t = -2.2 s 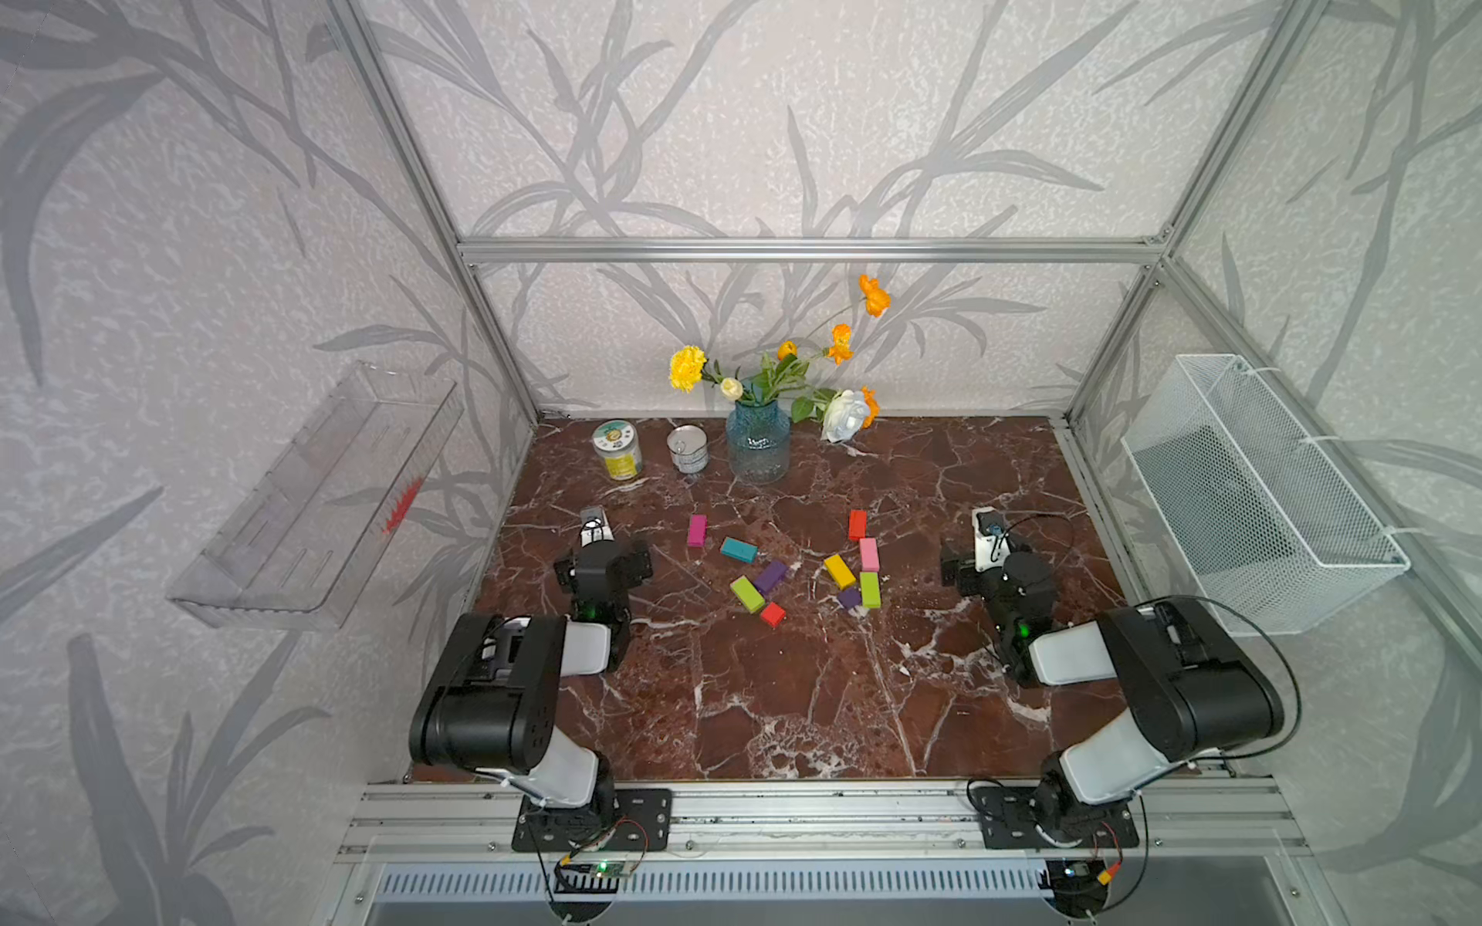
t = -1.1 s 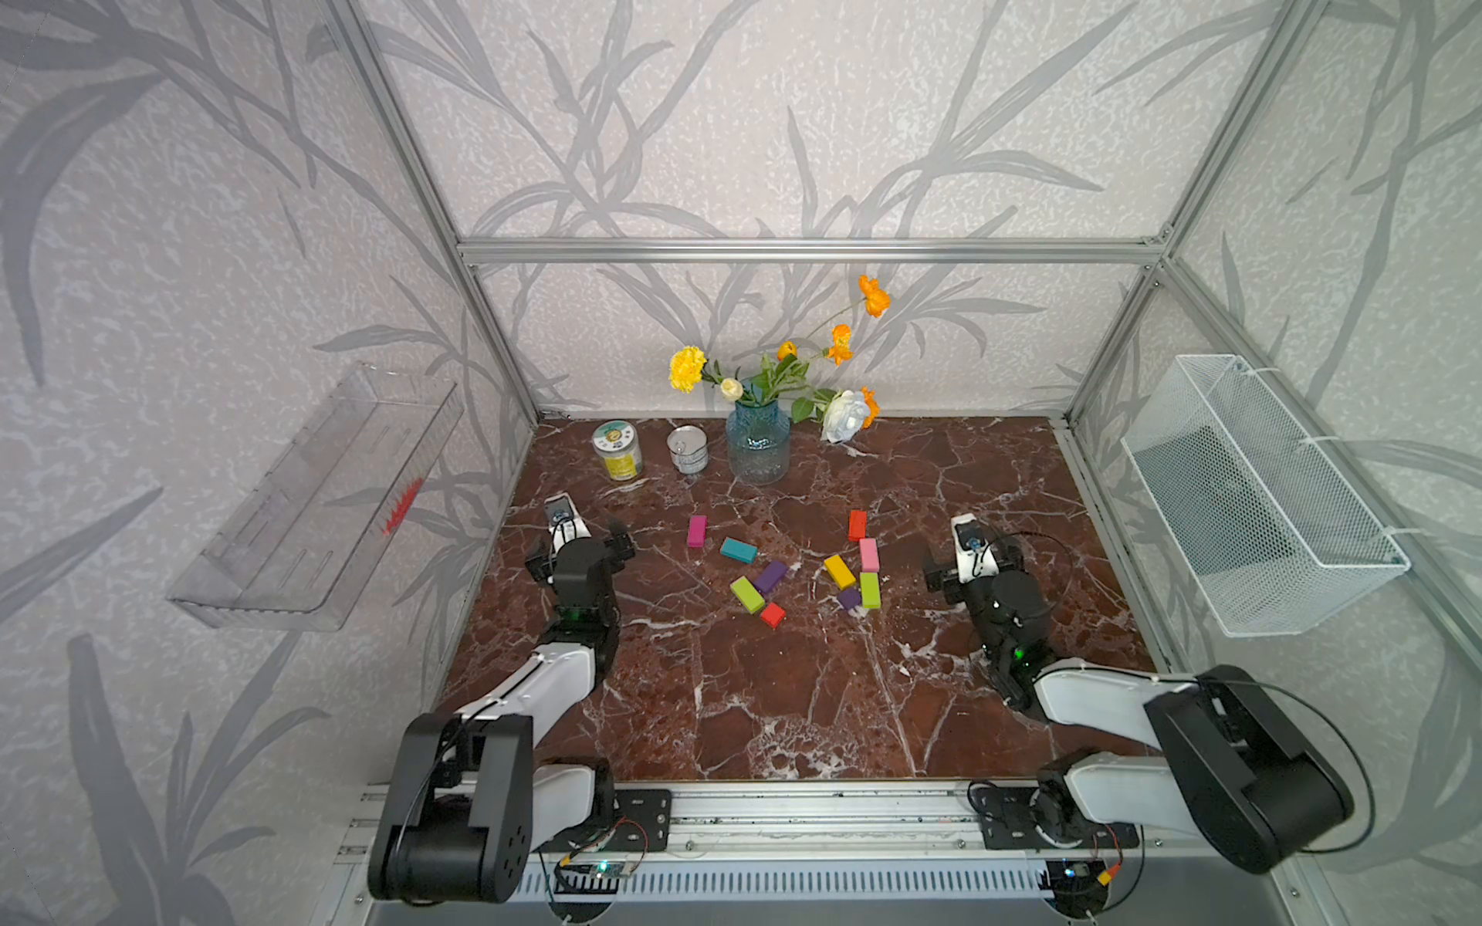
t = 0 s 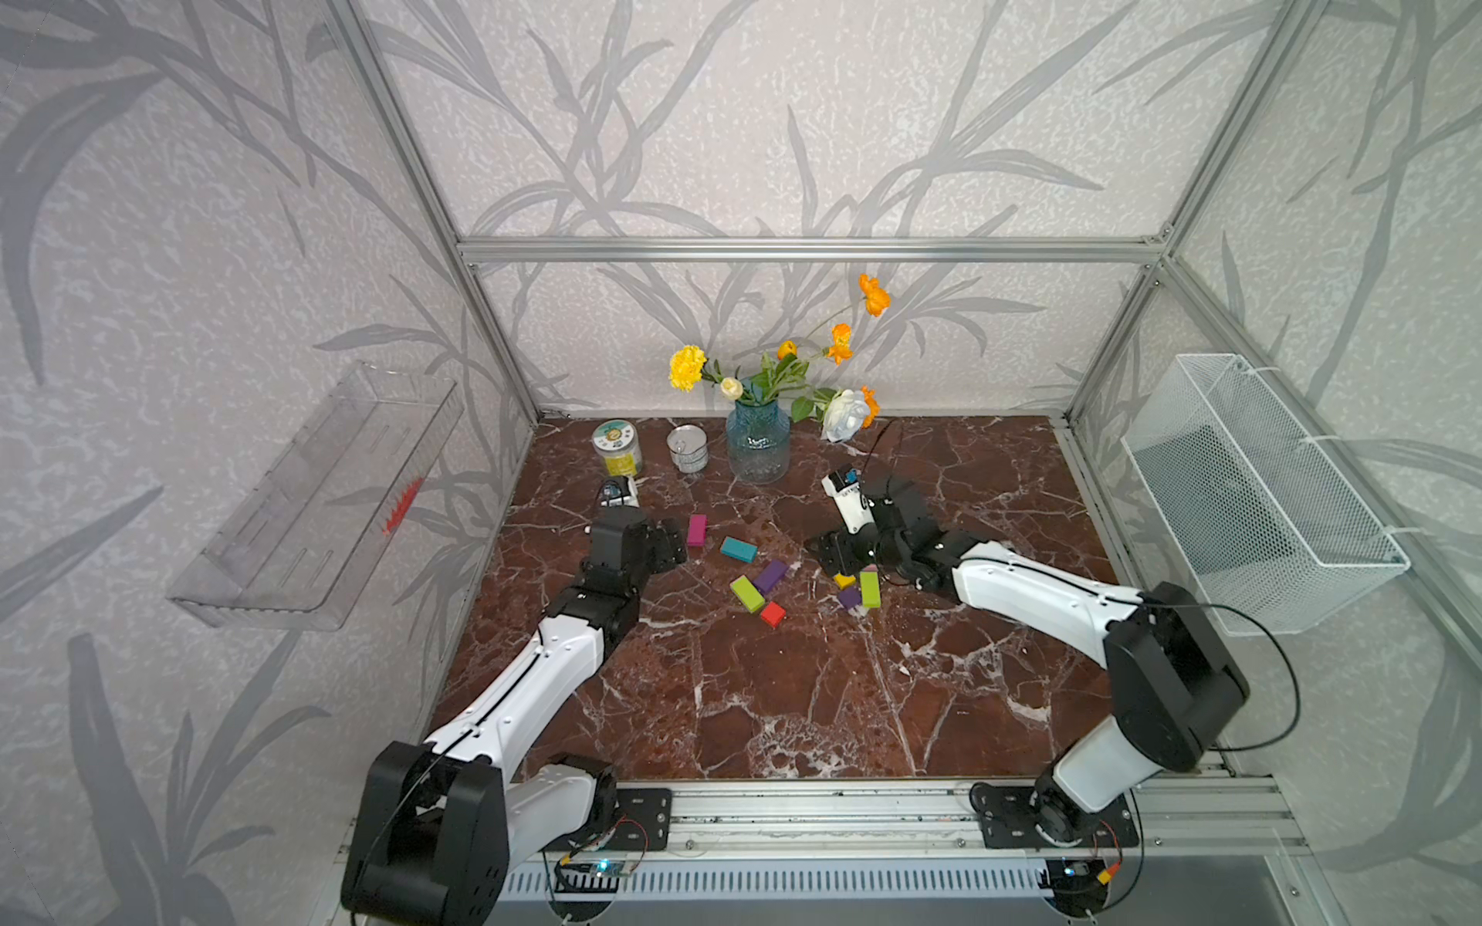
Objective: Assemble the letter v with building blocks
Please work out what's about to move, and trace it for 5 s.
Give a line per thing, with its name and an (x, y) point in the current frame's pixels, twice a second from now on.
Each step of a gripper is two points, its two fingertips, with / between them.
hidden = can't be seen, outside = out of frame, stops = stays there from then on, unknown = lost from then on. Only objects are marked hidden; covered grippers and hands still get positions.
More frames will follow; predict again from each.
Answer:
teal block: (739, 551) (739, 551) (739, 551) (739, 551) (739, 551) (735, 549) (730, 549) (726, 549) (719, 557) (713, 565) (709, 565)
robot's left gripper: (627, 534)/(673, 523) (654, 542)/(680, 535) (684, 544)/(685, 544) (703, 554)/(703, 554) (713, 557)/(713, 557) (718, 562)/(718, 562) (719, 563)/(719, 563) (720, 562)/(720, 562) (714, 567)/(715, 567) (703, 583)/(703, 583) (688, 575)/(689, 575)
robot's right gripper: (806, 545)/(841, 527) (761, 548)/(784, 534) (751, 541)/(761, 535) (750, 545)/(752, 544) (748, 543)/(749, 543) (744, 540)/(745, 539) (740, 544)/(741, 544) (730, 544)/(731, 544) (724, 549)/(725, 548) (715, 560)/(716, 559) (726, 556)/(734, 552)

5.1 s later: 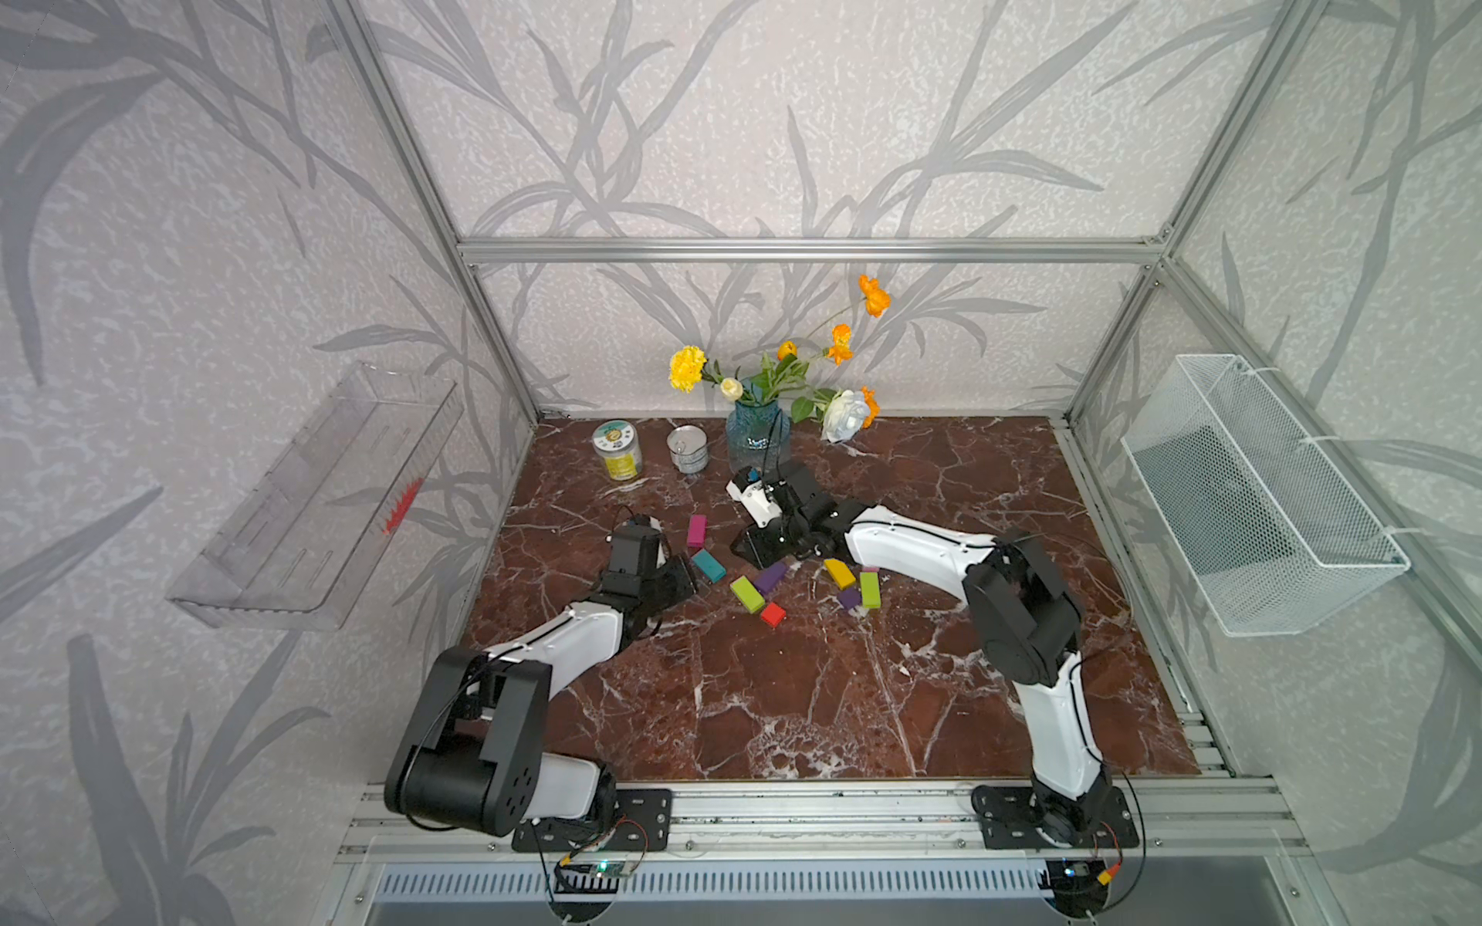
robot's right gripper: (731, 550)/(740, 545) (748, 584)/(763, 568) (748, 605)/(765, 586) (751, 617)/(768, 598) (746, 615)/(764, 597) (747, 608)/(758, 597) (741, 604)/(752, 593) (736, 601)/(747, 590) (733, 601)/(744, 591) (727, 606)/(747, 587) (738, 601)/(748, 592)

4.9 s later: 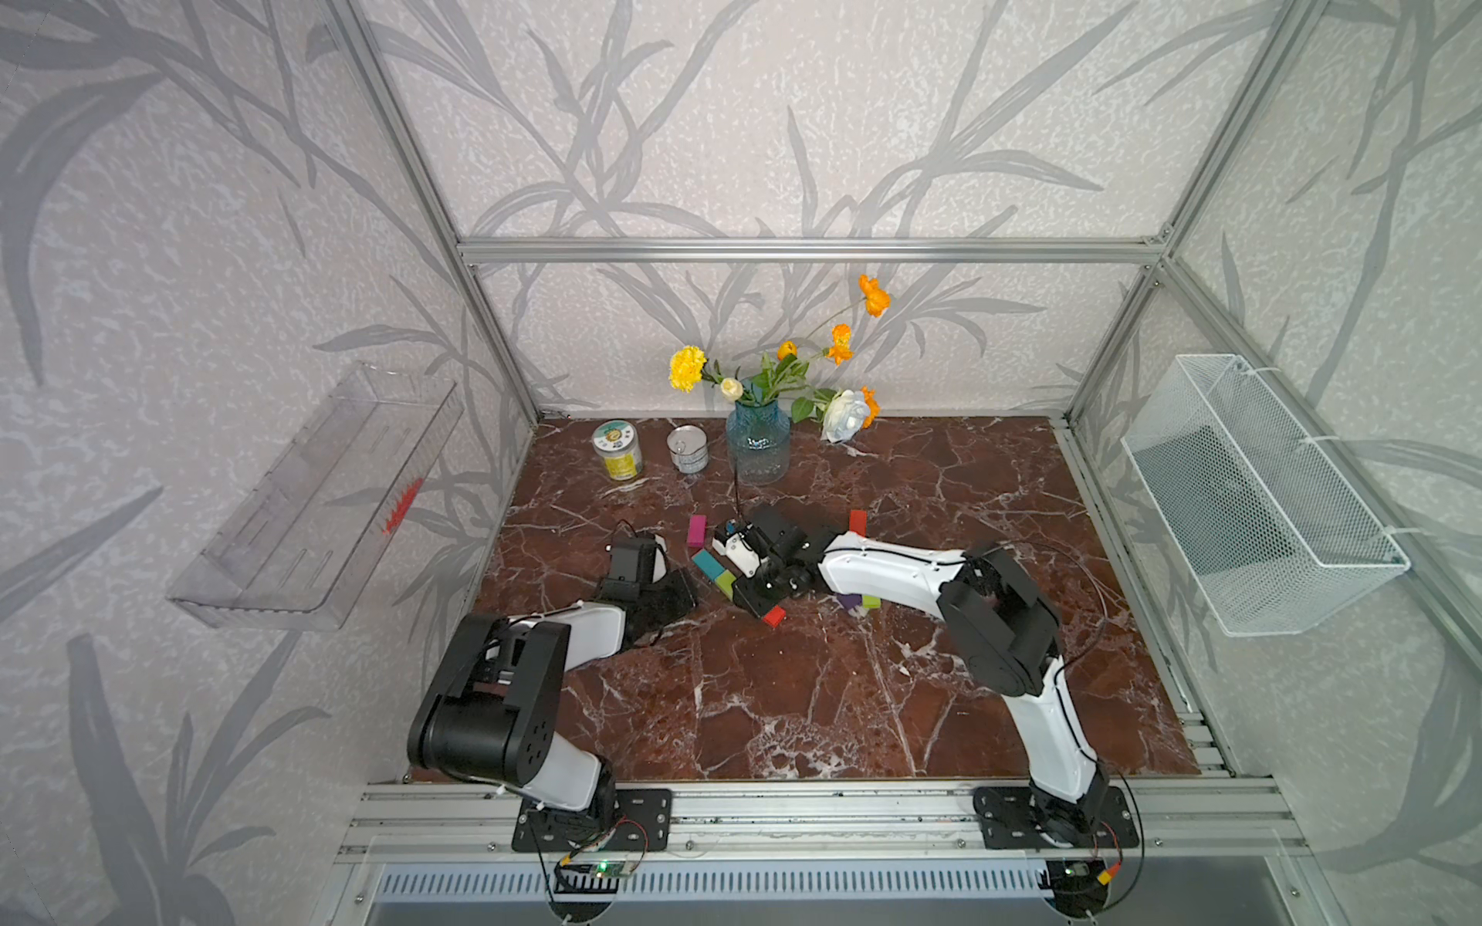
robot's left gripper: (696, 594)/(697, 594) (701, 595)/(701, 595) (716, 604)/(716, 604) (725, 616)/(725, 615) stops
robot's right gripper: (734, 603)/(748, 591) (770, 606)/(776, 601) (770, 620)/(787, 603) (767, 630)/(784, 611) (767, 623)/(777, 611) (761, 621)/(772, 609) (754, 619)/(764, 607) (743, 625)/(762, 605) (770, 618)/(771, 617) (763, 623)/(764, 622) (757, 620)/(759, 620)

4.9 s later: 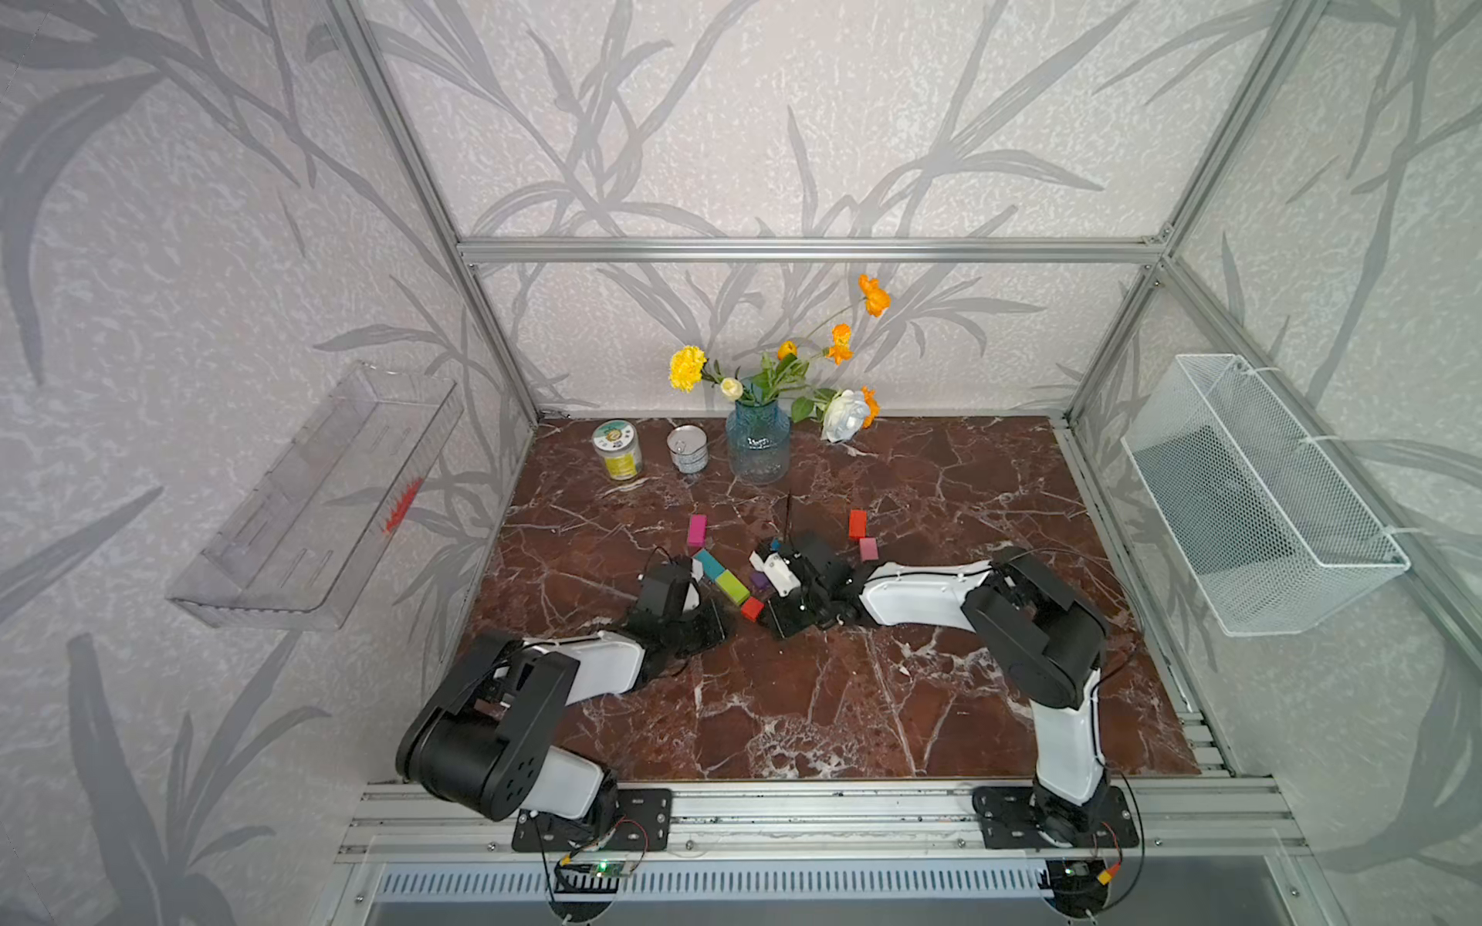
robot's left gripper: (734, 622)/(734, 622) (735, 619)/(736, 618) (737, 616)/(737, 616) (738, 613)/(738, 613) (737, 614)/(737, 614) (735, 615)/(736, 614) (722, 584)/(722, 584) (753, 530)/(753, 530) (758, 538)/(759, 538) (761, 553)/(761, 553) (771, 573)/(771, 573)
robot's right gripper: (760, 621)/(761, 620) (755, 620)/(757, 620) (755, 620)/(756, 619) (755, 620)/(756, 619) (758, 617)/(759, 617) (758, 615)/(759, 614) (782, 599)/(783, 598) stops

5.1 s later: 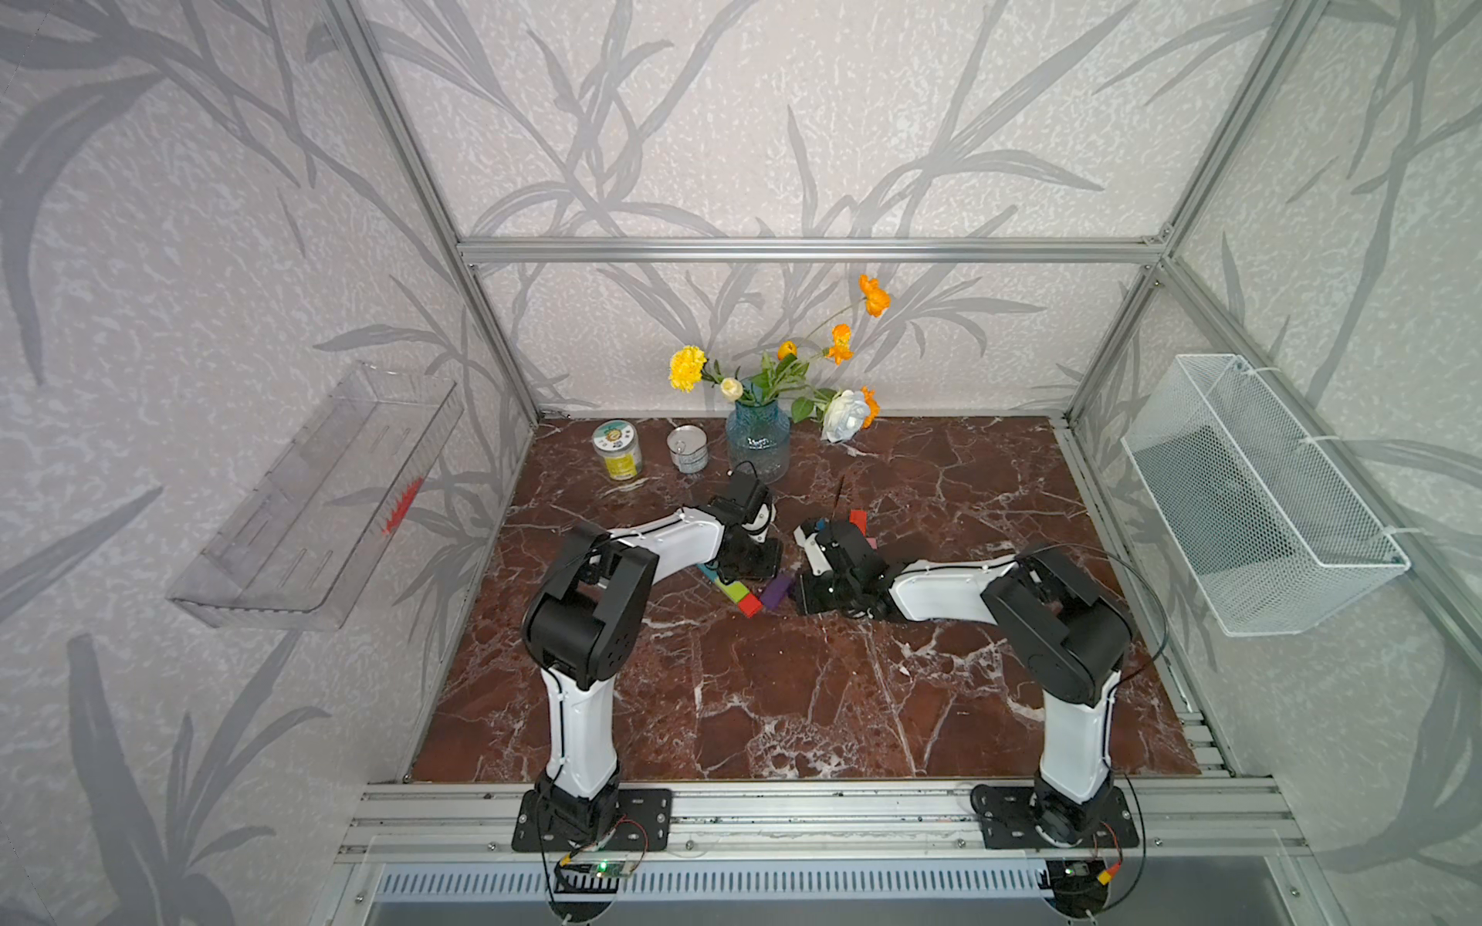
robot's left gripper: (769, 574)/(770, 574) (768, 574)/(769, 574) (768, 574)/(769, 574) (767, 574)/(768, 574) (764, 570)/(764, 570) (761, 569)/(761, 569) (752, 561)/(752, 561) (711, 549)/(712, 549) (705, 606)/(705, 606) (724, 610)/(724, 610) (726, 610)/(726, 610)
robot's right gripper: (790, 592)/(791, 592) (787, 594)/(789, 594) (780, 602)/(781, 602) (778, 603)/(779, 603) (776, 603)/(777, 602) (773, 600)/(774, 600) (779, 608)/(780, 607) (767, 626)/(769, 625) (760, 619)/(761, 618) stops

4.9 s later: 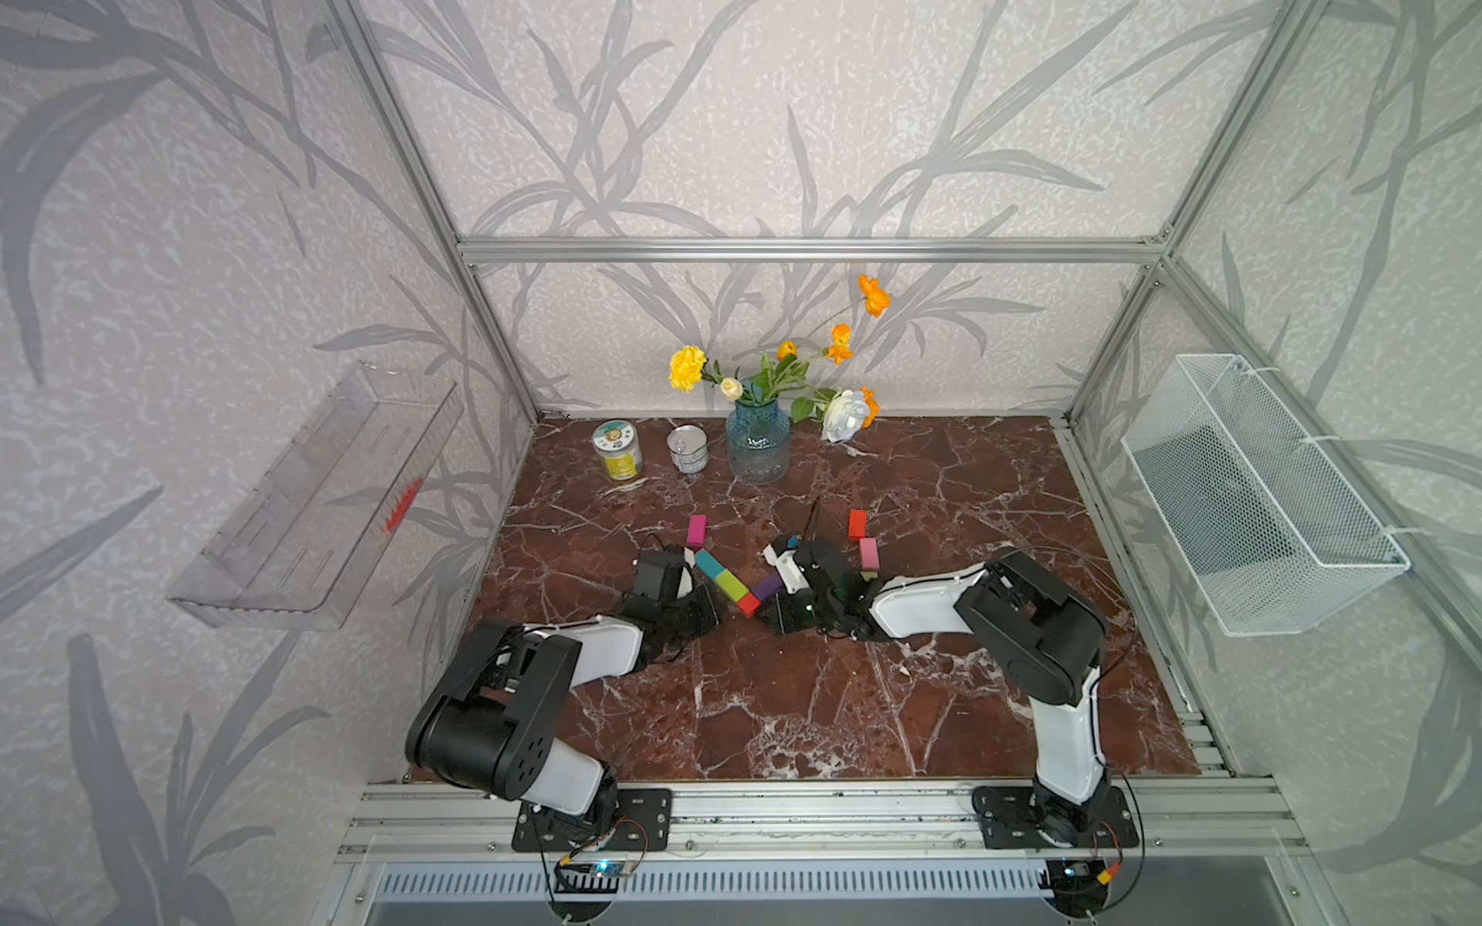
magenta block: (697, 530) (697, 530) (697, 530) (697, 530) (697, 530) (697, 531) (699, 532) (706, 532) (724, 530) (749, 536) hidden
robot's left gripper: (725, 610)/(725, 610) (727, 610)/(727, 610) (690, 566)/(713, 557) (670, 516)/(704, 507) (679, 515)/(710, 512) (684, 530)/(712, 527) (692, 529)/(707, 527) (700, 528)/(712, 527) (722, 525)/(735, 525) (750, 530)/(762, 532) (769, 534)/(781, 538)
robot's right gripper: (756, 615)/(757, 614) (756, 613)/(757, 613) (758, 600)/(770, 595) (777, 605)/(803, 590) (815, 598)/(842, 586) (818, 601)/(845, 589) (818, 602)/(845, 590) (817, 603)/(844, 591) (817, 603)/(844, 592) (821, 605)/(849, 594) (834, 601)/(863, 593)

